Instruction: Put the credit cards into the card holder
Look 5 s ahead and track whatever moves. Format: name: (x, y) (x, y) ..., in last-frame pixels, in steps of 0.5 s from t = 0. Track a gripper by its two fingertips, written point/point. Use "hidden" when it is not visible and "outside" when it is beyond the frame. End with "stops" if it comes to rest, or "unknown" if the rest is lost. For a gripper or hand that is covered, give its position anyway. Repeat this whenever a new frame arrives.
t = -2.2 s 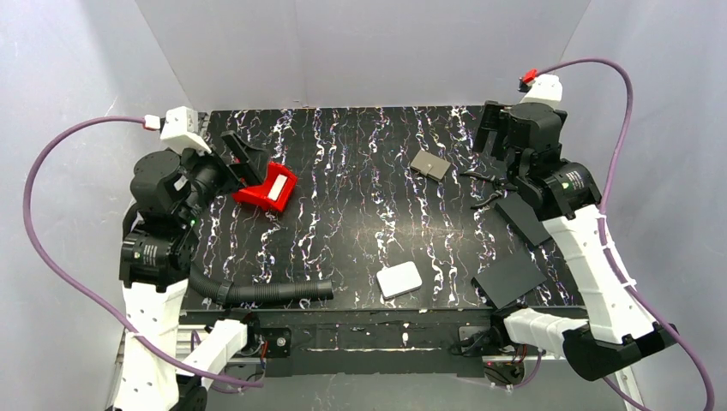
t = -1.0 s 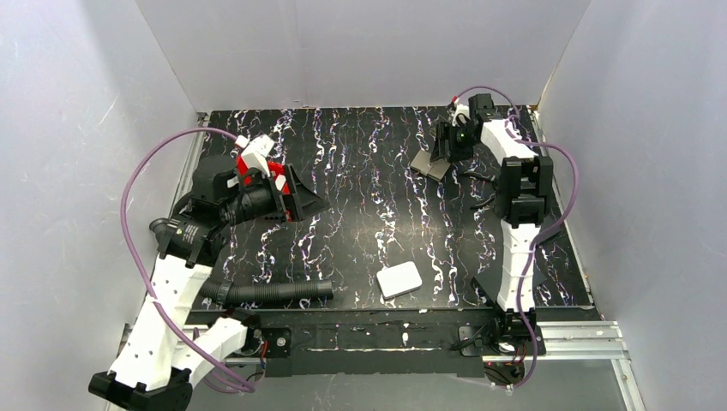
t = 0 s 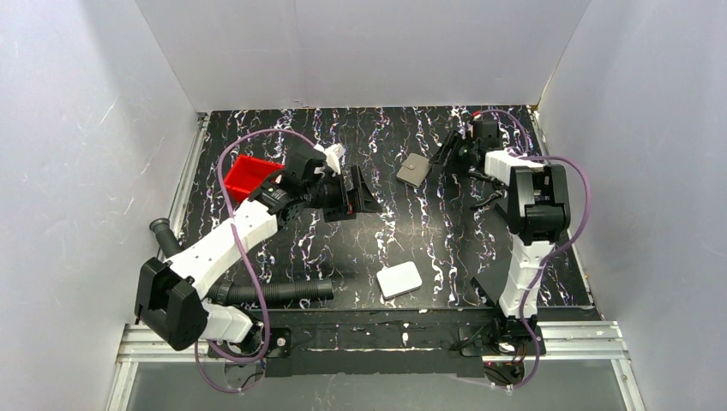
grey card holder wallet: (413, 169) (406, 175) (396, 182) (391, 179) (385, 171) (381, 170) (378, 167) (375, 175) (375, 184) stops
robot's left gripper: (356, 214)/(380, 207) (350, 207)/(373, 201) (353, 205)/(376, 195) (357, 206)/(374, 190) (373, 192)/(377, 187) (373, 184)/(374, 184) (350, 194)/(365, 183) (351, 184)/(364, 179) (355, 185)/(365, 182) (358, 186)/(364, 184) (347, 191)/(347, 191)
robot's right gripper: (430, 162)/(443, 168) (416, 159)/(424, 164) (410, 168)/(410, 168) (405, 160)/(405, 160) (397, 154)/(397, 154) (387, 167)/(388, 172) (387, 170)/(387, 170) (378, 184)/(378, 184) (377, 184)/(377, 184) (377, 185)/(377, 185) (395, 173)/(395, 173)

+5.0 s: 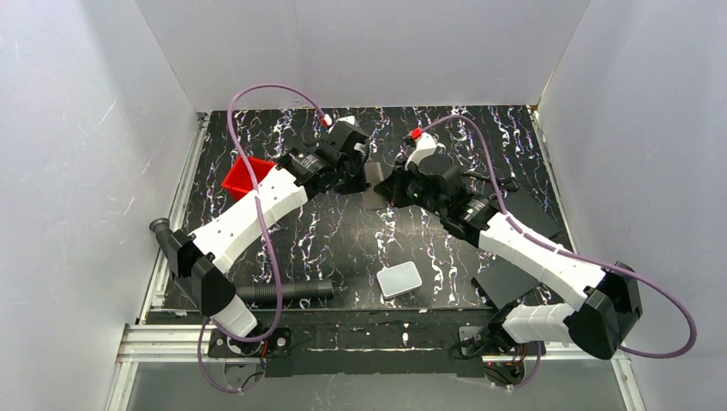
grey card holder wallet: (376, 185) (388, 162) (382, 179) (380, 182) (379, 182) (376, 184) (373, 189) (386, 205) (396, 213) stops
robot's left gripper: (362, 185)/(362, 185) (328, 189)/(349, 184) (343, 178)/(363, 172) (345, 188)/(356, 189) (350, 179)/(356, 177) (359, 177)/(359, 177) (361, 185)/(361, 185) (379, 205)/(379, 205) (380, 203)/(380, 203) (375, 212)/(375, 212) (371, 212)/(371, 212)
robot's right gripper: (379, 185)/(379, 185) (393, 164)/(393, 164) (389, 178)/(389, 178) (388, 180)/(388, 180) (388, 179)/(388, 179) (385, 181)/(383, 181) (397, 182)/(412, 189) (400, 205)/(421, 205) (404, 210)/(417, 207) (403, 203)/(410, 204) (401, 209)/(413, 212)

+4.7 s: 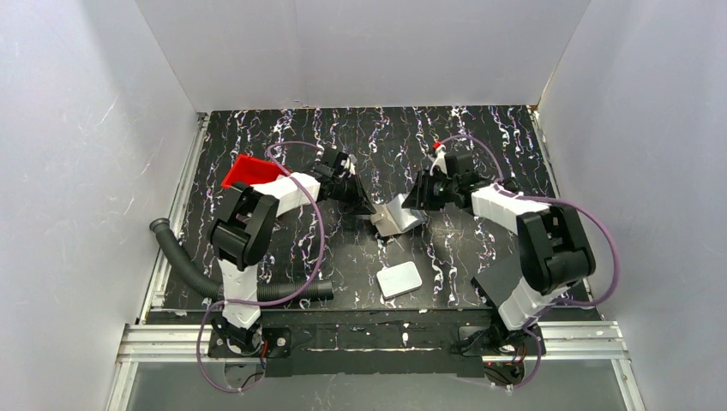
robot's right gripper: (403, 204)/(410, 205) (401, 209)/(413, 212) (392, 210)/(399, 213) (403, 193)/(416, 195) (404, 204)/(417, 207) (398, 214)/(408, 216) (379, 214)/(390, 216) (384, 219)/(397, 220) (406, 210)/(419, 211) (401, 209)/(411, 210) (386, 220)/(397, 218)

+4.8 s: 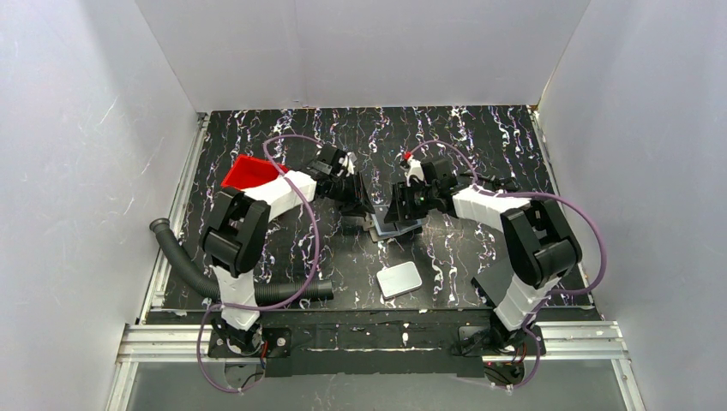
robot's left gripper: (367, 214)/(373, 212) (379, 210)/(381, 209) (389, 201)/(389, 201) (383, 212)/(393, 208) (366, 212)/(378, 209) (378, 219)/(386, 217) (386, 219)/(394, 217) (386, 216)/(401, 216) (384, 222)/(398, 223) stops
robot's right gripper: (385, 219)/(397, 218) (387, 217)/(396, 217) (393, 213)/(406, 216) (403, 210)/(410, 214) (404, 215)/(404, 215) stops

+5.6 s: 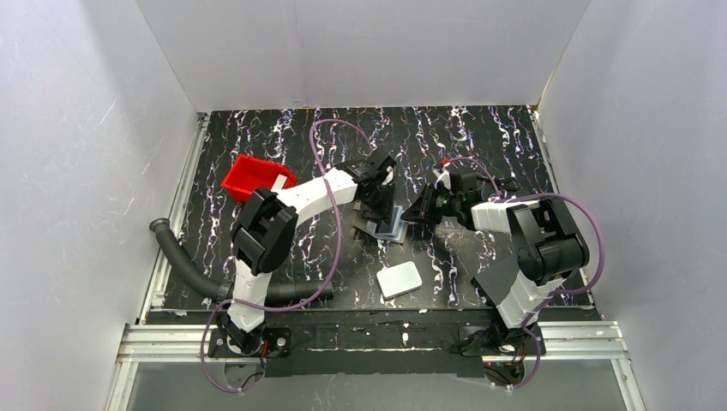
grey card holder wallet: (383, 224) (382, 225) (379, 225) (375, 225) (367, 224) (359, 223) stops
robot's left gripper: (380, 222)/(388, 222) (375, 223)/(380, 223) (374, 226)/(377, 226) (375, 227)/(378, 227) (364, 220)/(374, 219) (347, 214)/(367, 211) (323, 211)/(345, 203) (337, 221)/(345, 219) (351, 217)/(353, 216) (355, 215)/(356, 214) (354, 223)/(362, 220)
robot's right gripper: (402, 215)/(403, 216) (400, 216)/(404, 219) (396, 217)/(400, 220) (388, 218)/(393, 221) (381, 210)/(386, 214) (362, 204)/(366, 208) (348, 201)/(354, 206) (356, 209)/(365, 213) (359, 210)/(367, 212) (359, 205)/(366, 209) (358, 202)/(361, 204)

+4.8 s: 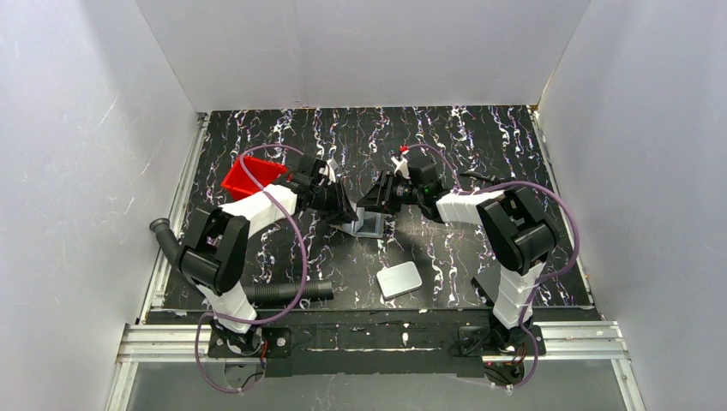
robot's left gripper: (352, 220)/(357, 219) (354, 222)/(364, 219) (346, 227)/(355, 225) (345, 232)/(351, 231) (346, 232)/(351, 230) (334, 232)/(353, 227) (334, 218)/(362, 212) (323, 232)/(340, 230) (329, 233)/(338, 232) (330, 233)/(339, 232) (346, 222)/(355, 221)
robot's right gripper: (358, 203)/(365, 207) (358, 201)/(360, 203) (375, 206)/(382, 209) (372, 216)/(374, 216) (370, 218)/(371, 218) (367, 216)/(367, 216) (367, 216)/(367, 216) (368, 216)/(368, 216) (373, 216)/(383, 216) (349, 205)/(350, 206) (381, 217)/(381, 217)

